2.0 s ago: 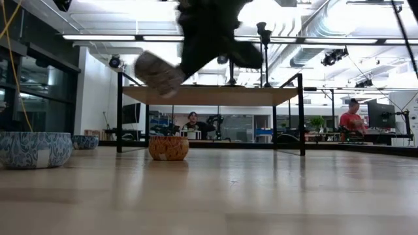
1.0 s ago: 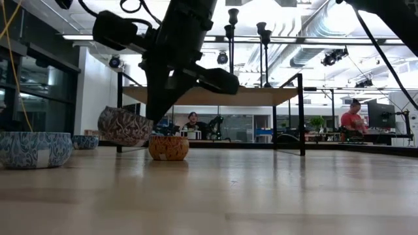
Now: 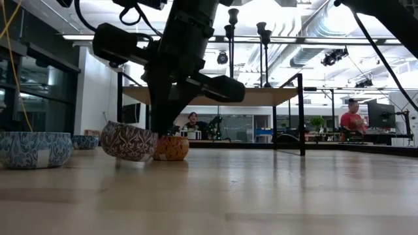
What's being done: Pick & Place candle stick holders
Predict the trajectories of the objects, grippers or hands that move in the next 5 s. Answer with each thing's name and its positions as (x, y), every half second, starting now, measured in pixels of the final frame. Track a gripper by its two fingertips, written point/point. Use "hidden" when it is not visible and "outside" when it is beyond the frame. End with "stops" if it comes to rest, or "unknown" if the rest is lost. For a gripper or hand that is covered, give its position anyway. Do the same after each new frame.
maroon patterned candle holder bowl: (129, 142) (130, 141) (130, 142) (132, 150) stops
robot's right gripper: (158, 134)/(158, 134) (158, 134)/(158, 134) (157, 134)/(158, 134) (150, 130)/(164, 134) (148, 73)/(158, 80) (173, 9)/(181, 15) (204, 1)/(205, 15) (292, 18)/(289, 28) (313, 38)/(308, 47) (315, 45)/(311, 52) (322, 42)/(318, 49)

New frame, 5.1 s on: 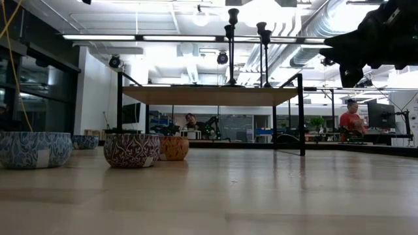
robot's left gripper: outside outside outside outside (170, 15)/(176, 4) (129, 37)/(136, 33) (113, 69)/(122, 66) (96, 101)/(108, 102) (85, 124)/(98, 125) (87, 131)/(101, 132) (90, 132)/(105, 133)
robot's right gripper: (323, 43)/(319, 51) (324, 56)/(320, 63) (329, 63)/(324, 70) stops

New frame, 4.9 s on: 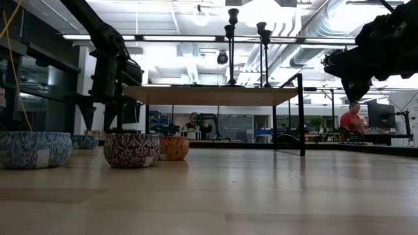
dark blue patterned candle holder bowl: (85, 142) (85, 142) (85, 142) (85, 142) (84, 141) (88, 127) (101, 100) (122, 76) (146, 72) (167, 76) (177, 77)
robot's left gripper: (90, 131)/(105, 132) (93, 136)/(108, 137) (93, 139)/(104, 139) (95, 139)/(100, 139) (96, 139)/(96, 139) (97, 129)/(97, 129) (110, 92)/(110, 92) (129, 71)/(129, 71) (151, 66)/(151, 66) (171, 69)/(171, 69) (180, 72)/(180, 72)

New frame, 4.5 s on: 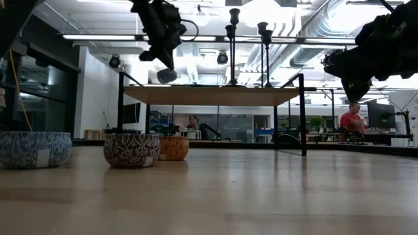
dark blue patterned candle holder bowl: (167, 76) (177, 77) (187, 78) (190, 81) (191, 85) (191, 87) (189, 90) (189, 91) (189, 91) (189, 91) hidden
robot's left gripper: (171, 69)/(171, 69) (180, 72)/(180, 72) (185, 74)/(185, 74) (186, 76)/(186, 76) (187, 82)/(187, 82) (186, 83)/(186, 83) (183, 87)/(183, 87) (185, 87)/(185, 87) (185, 86)/(185, 86) (186, 87)/(184, 86) (182, 81)/(180, 80)

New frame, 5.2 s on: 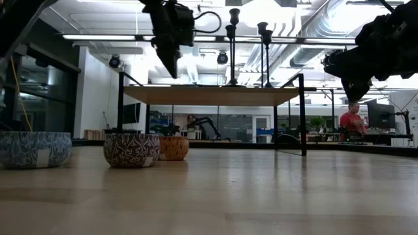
robot's left gripper: (176, 78)/(175, 77) (153, 70)/(154, 68) (137, 76)/(140, 75) (110, 72)/(113, 71) (86, 71)/(86, 69) (70, 74)/(73, 71) (53, 93)/(57, 91) (55, 119)/(58, 118) (57, 131)/(59, 131) (53, 136)/(50, 135) (53, 141)/(48, 141)

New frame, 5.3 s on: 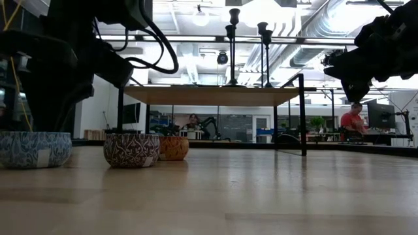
light blue patterned candle holder bowl: (34, 150) (33, 149) (31, 146) (34, 128) (57, 77) (96, 39) (138, 39) (148, 56) (157, 66) (159, 76) (161, 87)
robot's left gripper: (52, 141)/(47, 141) (47, 141)/(46, 141) (47, 141)/(47, 141) (45, 126)/(45, 126) (61, 79)/(61, 79) (96, 44)/(96, 44) (141, 39)/(141, 39) (148, 55)/(148, 55) (157, 64)/(157, 64) (161, 81)/(161, 81) (161, 86)/(161, 86)

